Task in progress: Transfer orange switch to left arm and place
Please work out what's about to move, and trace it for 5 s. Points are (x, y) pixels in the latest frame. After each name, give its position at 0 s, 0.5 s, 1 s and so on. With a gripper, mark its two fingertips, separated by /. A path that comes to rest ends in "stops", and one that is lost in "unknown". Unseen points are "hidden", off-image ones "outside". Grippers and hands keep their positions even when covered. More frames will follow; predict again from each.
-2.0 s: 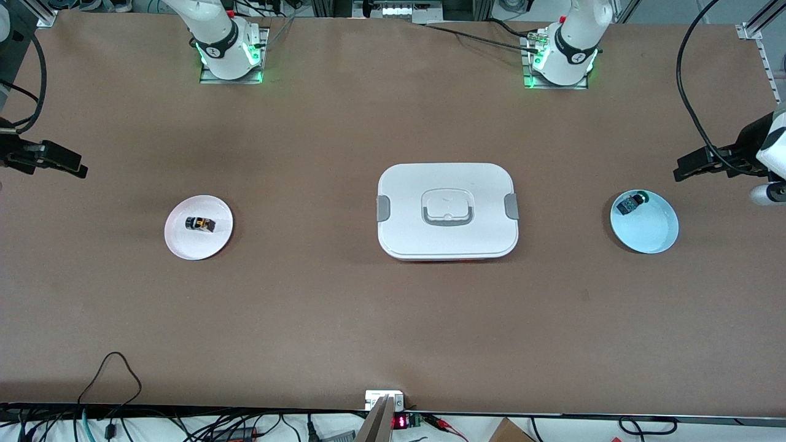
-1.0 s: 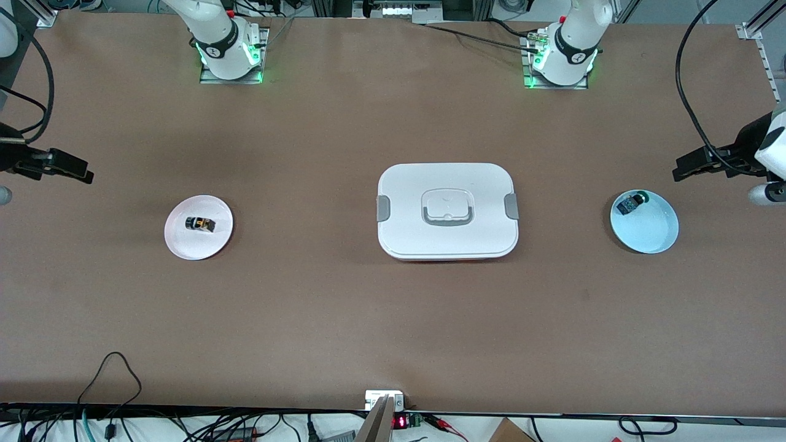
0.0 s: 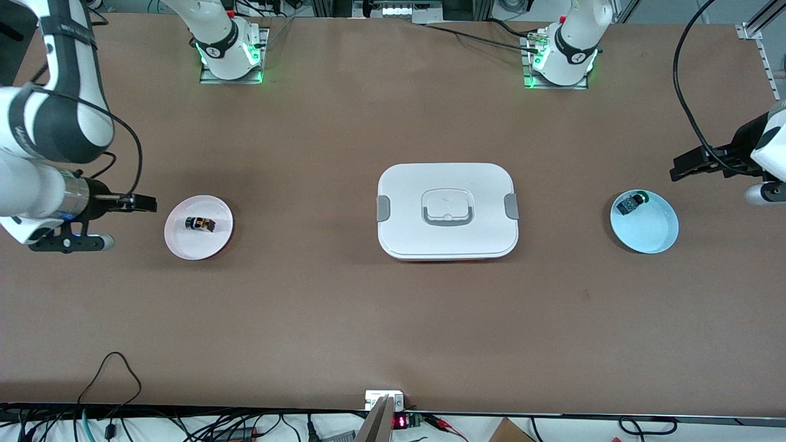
robot's right gripper: (113, 207)/(153, 207) (146, 215)/(181, 215) (166, 224)/(199, 224) (176, 232)/(209, 231) (179, 229)/(211, 228) (181, 228)/(213, 226) (183, 227)/(214, 226) (184, 225)/(215, 224) (187, 225)/(212, 224) (188, 224)/(212, 224) (183, 219)/(209, 218)

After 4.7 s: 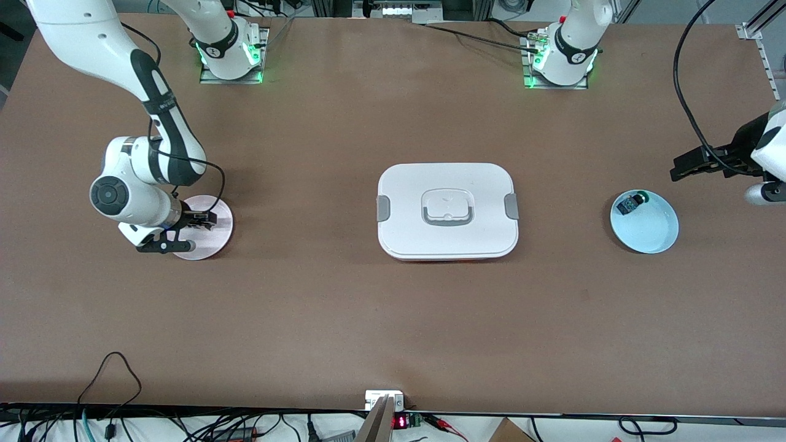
orange and black switch: (199, 222) (190, 220) (180, 218) (184, 219) (217, 219) (283, 207) (358, 191) (392, 189) (413, 191) (435, 194) (434, 199)
robot's left gripper: (673, 176)/(721, 174) (673, 176)/(721, 174) (671, 176)/(720, 174) (643, 171)/(685, 172) (628, 163)/(663, 165) (597, 168)/(611, 166) (559, 198)/(558, 186) (471, 200)/(476, 187) (459, 189)/(464, 175) (457, 187)/(463, 176) (439, 189)/(447, 186)
robot's right gripper: (186, 222)/(210, 222) (181, 217)/(208, 216) (163, 219)/(193, 215) (169, 226)/(200, 212) (210, 235)/(232, 207) (291, 228)/(301, 189) (361, 209)/(363, 168) (436, 201)/(439, 159) (444, 212)/(446, 171) (444, 214)/(446, 174) (441, 218)/(443, 178)

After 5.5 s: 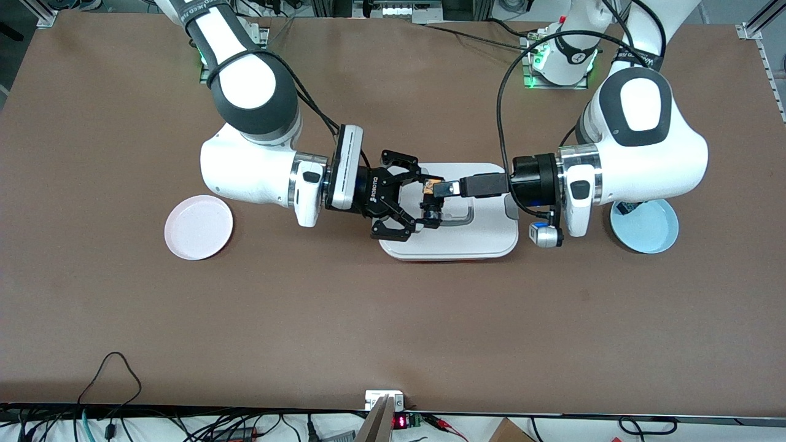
orange and black switch: (432, 204) (435, 206) (436, 205) (438, 203) (440, 201) (451, 203) (498, 208) (565, 202) (620, 196) (647, 199) (647, 207)
robot's left gripper: (434, 190)/(442, 191) (429, 194)/(437, 198) (427, 195)/(434, 198) (427, 196)/(431, 198) (432, 190)/(435, 192) (443, 196)/(445, 198) (476, 200)/(477, 201) (560, 198)/(564, 199) (620, 187)/(632, 187) (640, 196)/(653, 196) (645, 205)/(658, 206)
robot's right gripper: (439, 223)/(442, 184) (442, 225)/(447, 185) (443, 225)/(447, 184) (443, 224)/(447, 184) (449, 219)/(452, 179) (442, 226)/(448, 175) (442, 227)/(448, 175) (397, 251)/(404, 201) (307, 266)/(318, 218) (243, 255)/(260, 218) (213, 218)/(240, 208)

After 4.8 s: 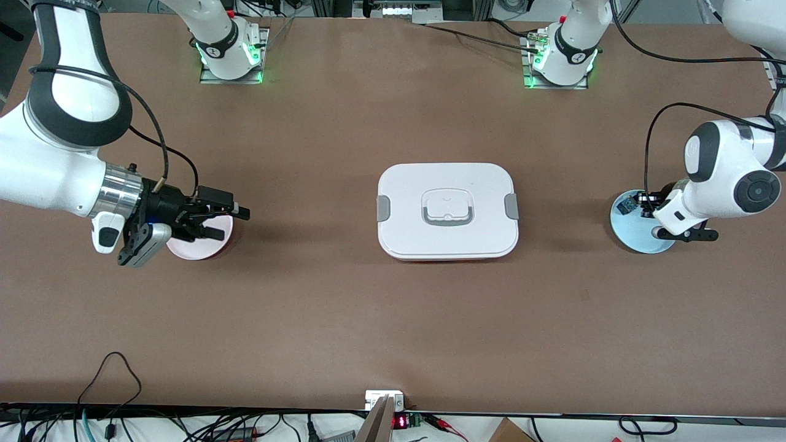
orange and black switch: (647, 205) (646, 211) (644, 215) (648, 217) (653, 217) stops
robot's left gripper: (642, 201)/(655, 202) (644, 211)/(657, 211) (639, 216)/(651, 216) (643, 220)/(656, 221) (647, 222)/(670, 222) (668, 226)/(707, 224) (701, 214)/(748, 213) (697, 196)/(751, 198) (677, 176)/(727, 175) (676, 160)/(724, 156) (675, 162)/(724, 158)
robot's right gripper: (224, 235)/(247, 216) (164, 188)/(201, 185) (63, 179)/(114, 183) (45, 182)/(92, 189) (42, 169)/(90, 175) (36, 168)/(85, 173) (40, 164)/(89, 168) (47, 162)/(96, 162) stops

